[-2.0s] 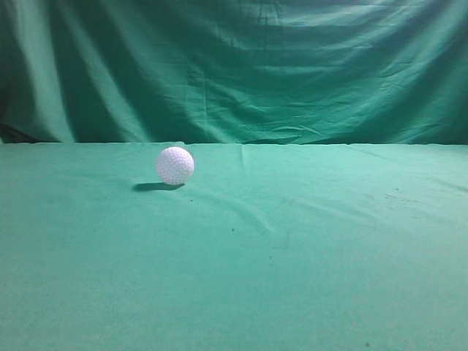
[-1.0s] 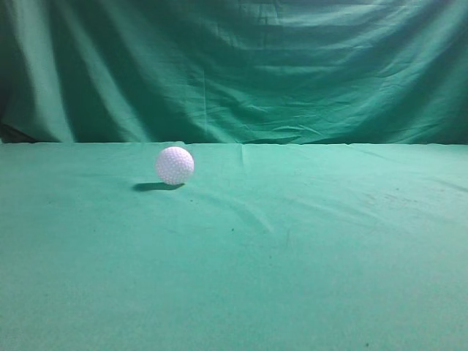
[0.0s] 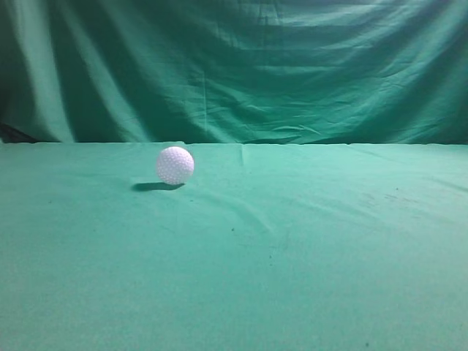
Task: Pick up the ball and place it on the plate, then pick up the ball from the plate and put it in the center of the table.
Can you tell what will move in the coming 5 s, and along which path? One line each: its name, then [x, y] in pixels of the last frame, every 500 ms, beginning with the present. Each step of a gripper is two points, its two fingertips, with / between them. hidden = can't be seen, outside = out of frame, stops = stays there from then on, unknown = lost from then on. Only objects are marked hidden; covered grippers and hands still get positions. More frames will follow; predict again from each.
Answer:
white dimpled ball: [175, 165] [175, 165] [175, 165] [175, 165] [175, 165] [175, 165] [175, 165] [175, 165] [175, 165] [175, 165] [171, 154]
left gripper: outside outside outside [155, 44]/[163, 35] [155, 36]/[162, 27] [130, 44]/[136, 39] [140, 65]/[146, 60] [164, 88]/[174, 82] [156, 134]/[187, 133] [150, 165]/[202, 166] [151, 165]/[199, 166]

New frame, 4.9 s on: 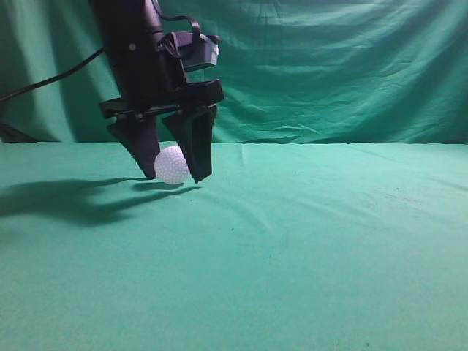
white dimpled ball: [173, 165] [159, 93] [144, 21] hidden hidden hidden hidden hidden hidden hidden [0, 181]
left gripper: [153, 176]/[201, 178] [141, 106]/[185, 104] [130, 35]/[169, 30] outside outside outside outside outside outside outside outside

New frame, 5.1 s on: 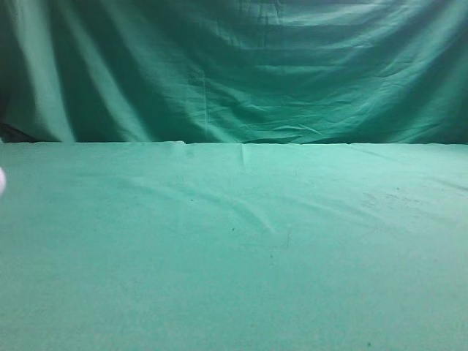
white dimpled ball: [0, 181] [105, 201] [258, 215] [391, 224] [446, 223] [455, 215] [420, 207] [387, 197] [366, 181] [323, 129] [240, 134]
right gripper: outside outside outside [455, 126]/[467, 122] [435, 154]/[467, 147] [420, 199]/[467, 186] [391, 225]/[457, 209] [357, 215]/[429, 202] [342, 203]/[401, 194] [302, 148]/[348, 146] [221, 152]/[263, 151]

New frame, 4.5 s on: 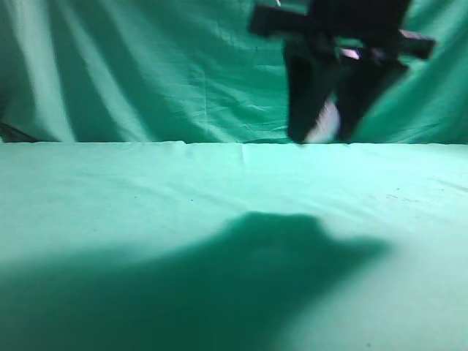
white dimpled ball: [317, 121] [237, 135] [156, 149] [151, 161] [143, 163] stops
right gripper: [296, 139]/[342, 138] [218, 153]/[260, 152] [139, 167]/[177, 165] [131, 130]/[178, 132] [122, 67]/[181, 75] outside outside outside outside outside outside

